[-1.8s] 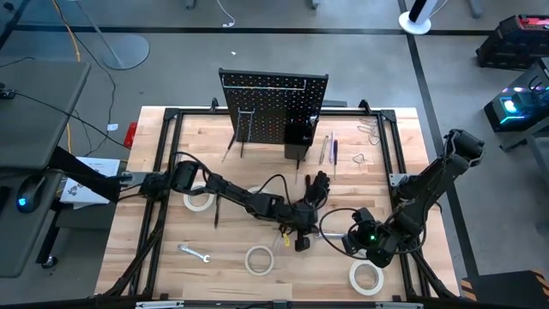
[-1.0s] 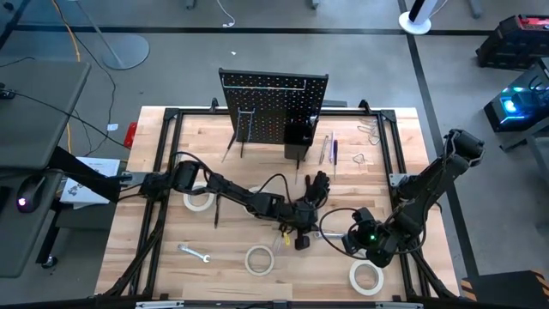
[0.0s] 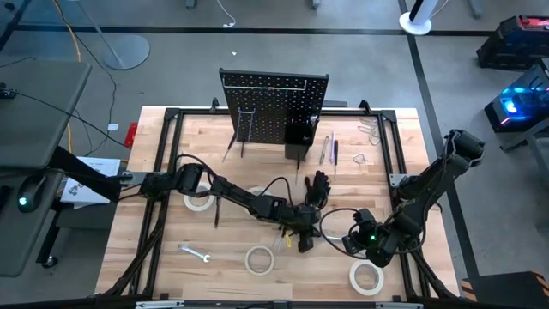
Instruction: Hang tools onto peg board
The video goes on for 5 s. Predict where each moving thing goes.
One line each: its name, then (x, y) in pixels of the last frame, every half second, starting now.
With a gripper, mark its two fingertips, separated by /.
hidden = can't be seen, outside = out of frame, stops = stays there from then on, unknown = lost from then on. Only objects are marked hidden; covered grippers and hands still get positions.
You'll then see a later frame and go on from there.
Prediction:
silver wrench: (333, 239) (336, 239) (336, 239) (336, 239) (336, 239) (317, 249) (312, 251) (313, 252) (314, 253) (313, 255) (317, 267)
robot's left gripper: (311, 237)/(311, 237) (308, 233)/(308, 233) (310, 230)/(310, 230) (309, 237)/(309, 237) (305, 248)/(305, 248) (298, 246)/(298, 246) (298, 230)/(298, 230) (294, 217)/(294, 217) (293, 222)/(293, 222) (295, 222)/(295, 222) (287, 229)/(287, 229)
robot's right gripper: (347, 243)/(347, 243) (348, 244)/(348, 244) (351, 243)/(351, 242) (359, 230)/(359, 229) (355, 234)/(355, 234) (337, 251)/(337, 251) (318, 256)/(318, 256) (307, 232)/(307, 232) (309, 236)/(309, 236) (307, 238)/(307, 238) (312, 249)/(312, 249)

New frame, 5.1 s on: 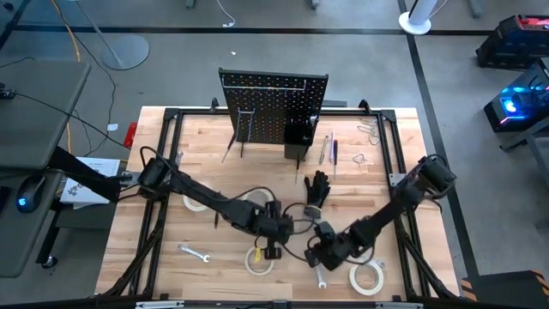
silver wrench: (318, 270) (324, 281) (312, 279) (287, 271) (280, 270) (286, 273) (291, 275) (295, 277) (296, 278) (299, 281) (307, 285)
robot's left gripper: (285, 233)/(285, 233) (283, 268)/(283, 268) (264, 291)/(264, 291) (239, 280)/(239, 280) (233, 278)/(233, 278) (235, 275)/(235, 275) (238, 271)/(238, 271) (241, 268)/(241, 268) (243, 267)/(243, 267) (250, 271)/(250, 271) (254, 271)/(254, 271)
robot's right gripper: (314, 254)/(314, 254) (321, 263)/(321, 263) (308, 263)/(308, 263) (282, 249)/(282, 249) (269, 257)/(269, 257) (283, 264)/(283, 264) (295, 268)/(295, 268) (305, 274)/(305, 274) (298, 277)/(298, 277) (297, 279)/(297, 279) (305, 291)/(305, 291)

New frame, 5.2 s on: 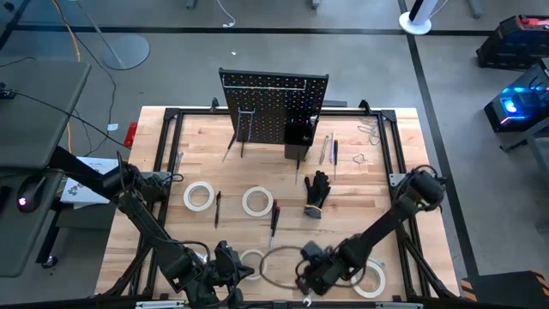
silver wrench: (311, 288) (312, 288) (312, 288) (312, 289) (311, 291) (311, 293) (309, 293) (306, 285) (294, 266) (274, 266) (270, 267)
robot's left gripper: (254, 271)/(254, 271) (258, 272)/(258, 272) (260, 270)/(260, 270) (260, 269)/(260, 269) (264, 272)/(264, 272) (288, 302)/(288, 302) (298, 288)/(298, 288) (252, 295)/(252, 295) (215, 286)/(215, 286) (203, 280)/(203, 280) (206, 273)/(206, 273)
robot's right gripper: (305, 274)/(305, 274) (320, 272)/(320, 272) (320, 269)/(320, 269) (317, 270)/(317, 270) (319, 274)/(319, 274) (316, 275)/(316, 275) (315, 275)/(315, 275) (309, 266)/(309, 266) (294, 246)/(294, 246) (260, 249)/(260, 249) (255, 255)/(255, 255)

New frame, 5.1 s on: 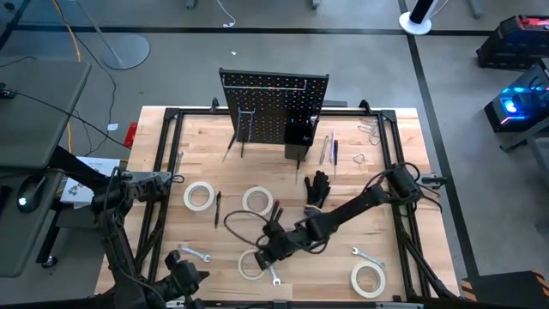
silver wrench: (270, 267) (270, 267) (270, 267) (270, 267) (270, 267) (270, 267) (277, 263) (295, 264) (306, 266) (309, 267) (312, 267)
robot's left gripper: (209, 273)/(209, 273) (230, 269)/(230, 269) (237, 283)/(237, 283) (238, 282)/(238, 282) (241, 278)/(241, 278) (242, 277)/(242, 277) (242, 277)/(242, 277) (240, 275)/(240, 275) stops
robot's right gripper: (260, 259)/(260, 259) (278, 274)/(278, 274) (268, 264)/(268, 264) (267, 249)/(267, 249) (266, 250)/(266, 250) (264, 252)/(264, 252) (269, 250)/(269, 250) (295, 246)/(295, 246) (308, 252)/(308, 252) (306, 253)/(308, 251) (300, 258)/(311, 245)

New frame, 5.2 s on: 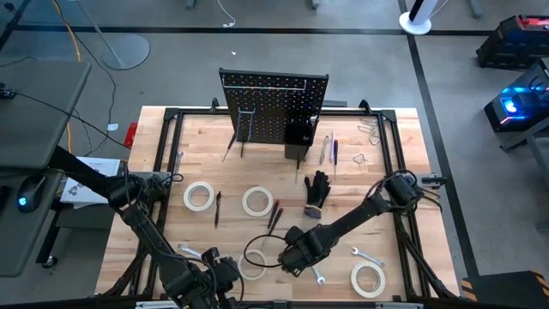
silver wrench: (313, 267) (316, 268) (322, 273) (338, 290) (345, 297) (345, 297) (345, 297) hidden hidden hidden hidden
robot's left gripper: (237, 277)/(237, 277) (235, 279)/(235, 279) (234, 278)/(234, 278) (239, 254)/(239, 254) (244, 245)/(244, 245) (244, 250)/(244, 250) (253, 260)/(253, 260) (254, 267)/(254, 267) (254, 266)/(254, 266) (258, 261)/(258, 261) (259, 260)/(259, 260)
robot's right gripper: (299, 258)/(310, 245) (311, 257)/(314, 254) (312, 252)/(313, 250) (303, 241)/(303, 240) (308, 239)/(308, 239) outside outside outside outside outside outside

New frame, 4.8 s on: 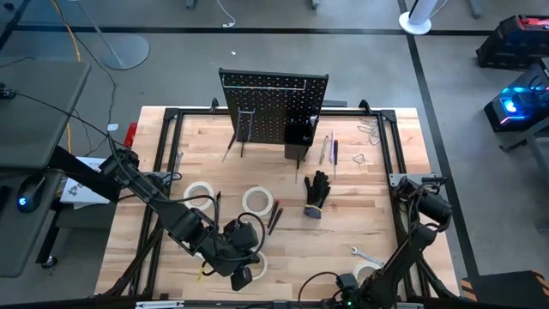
silver wrench: hidden hidden hidden hidden hidden hidden hidden (322, 210) (305, 208) (299, 207) (298, 207)
robot's left gripper: (259, 260)/(259, 260) (258, 260)/(258, 260) (258, 261)/(258, 261) (258, 260)/(258, 260) (259, 259)/(259, 259) (257, 249)/(257, 249) (255, 235)/(255, 235) (270, 239)/(270, 240) (293, 198)/(295, 213) (299, 198)/(301, 215) (302, 209)/(302, 220)
robot's right gripper: outside outside outside outside outside outside (335, 294)/(340, 292) (309, 239)/(312, 235) (285, 226)/(286, 220) (280, 232)/(281, 225) (278, 232)/(279, 225)

